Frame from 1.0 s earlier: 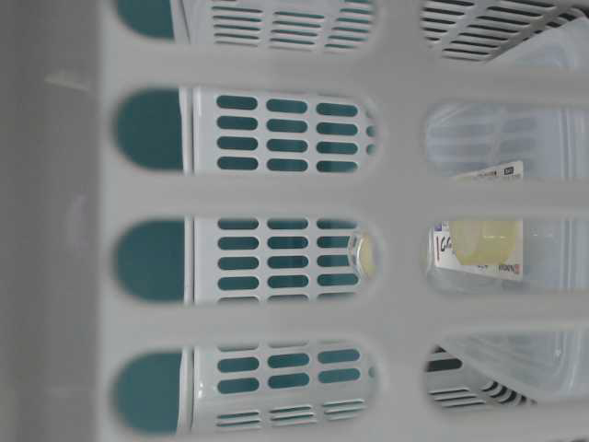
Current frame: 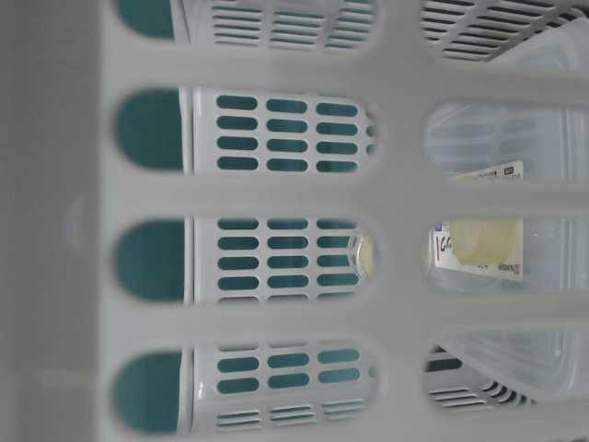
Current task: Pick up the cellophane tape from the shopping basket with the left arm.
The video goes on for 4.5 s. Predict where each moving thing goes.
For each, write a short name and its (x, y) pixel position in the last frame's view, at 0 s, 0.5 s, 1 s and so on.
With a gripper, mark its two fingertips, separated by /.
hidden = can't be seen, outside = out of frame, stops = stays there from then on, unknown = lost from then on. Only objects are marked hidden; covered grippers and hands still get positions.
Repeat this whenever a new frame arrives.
yellow cellophane tape roll: (484, 222) (484, 222) (484, 222) (498, 223) (400, 229) (241, 230) (104, 230) (108, 228) (112, 226) (116, 224)
black robot gripper: outside (256, 243)/(260, 260) (407, 208)/(414, 226) (513, 220)/(503, 224) (399, 226)/(402, 229) (232, 226)/(239, 230) (95, 224)/(100, 230) (99, 220)/(104, 227) (102, 217)/(107, 224) (106, 214)/(110, 221)

